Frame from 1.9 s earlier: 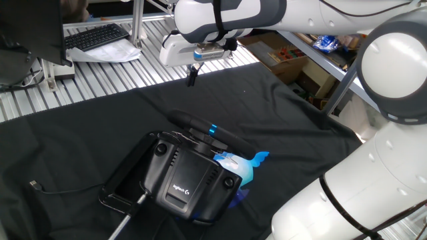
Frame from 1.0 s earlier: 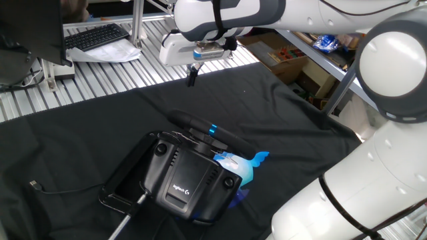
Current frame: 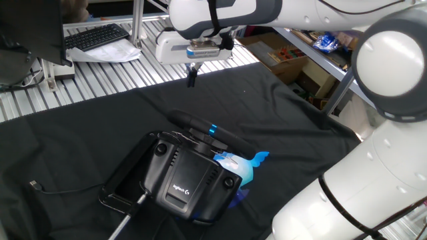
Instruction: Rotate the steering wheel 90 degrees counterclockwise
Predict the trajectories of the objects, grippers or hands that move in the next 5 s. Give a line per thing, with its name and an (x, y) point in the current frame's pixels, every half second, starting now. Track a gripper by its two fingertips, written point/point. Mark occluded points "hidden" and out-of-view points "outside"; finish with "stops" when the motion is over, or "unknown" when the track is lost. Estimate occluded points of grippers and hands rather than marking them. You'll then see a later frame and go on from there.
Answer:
gripper: (190, 86)/(190, 86) (180, 88)/(180, 88) (176, 92)/(176, 92) (173, 99)/(173, 99) (171, 104)/(171, 104) stops

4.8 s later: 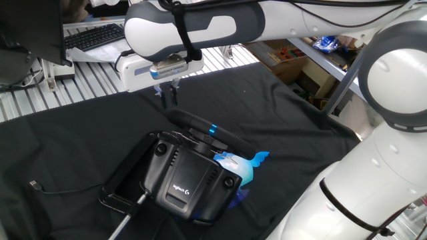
gripper: (171, 105)/(171, 105) (171, 105)/(171, 105) (172, 105)/(170, 106) (181, 95)/(153, 106) (183, 92)/(156, 104) (185, 92)/(158, 105) (187, 93)/(161, 106) stops

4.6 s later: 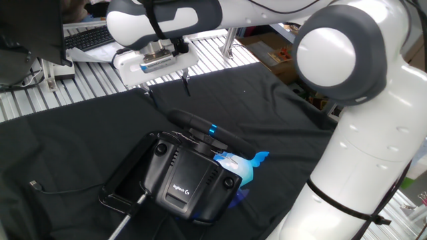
gripper: (187, 96)/(160, 106) (186, 95)/(159, 106) (187, 93)/(162, 106) (187, 94)/(161, 107) (182, 97)/(157, 110) (182, 101)/(156, 114) (184, 104)/(159, 118) (186, 109)/(160, 122) stops

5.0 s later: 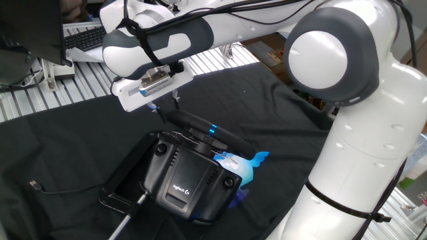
gripper: (186, 111)/(160, 124) (186, 111)/(160, 124) (178, 115)/(169, 119) (177, 115)/(169, 119) (176, 112)/(167, 116) (174, 110)/(166, 114) stops

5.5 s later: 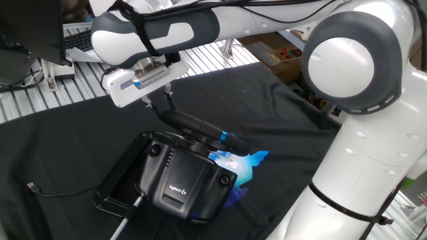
gripper: (172, 111)/(163, 116) (172, 111)/(163, 116) (180, 107)/(154, 122) (180, 107)/(154, 122) (180, 107)/(154, 122) (180, 107)/(154, 122) (181, 107)/(155, 122) (184, 111)/(158, 127) stops

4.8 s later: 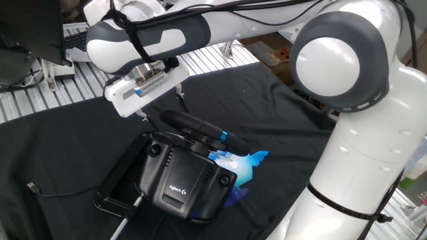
gripper: (185, 112)/(160, 129) (185, 112)/(160, 129) (185, 112)/(160, 129) (185, 112)/(160, 129) (180, 117)/(171, 123) (183, 118)/(174, 125) (185, 117)/(176, 124) (187, 118)/(177, 125) stops

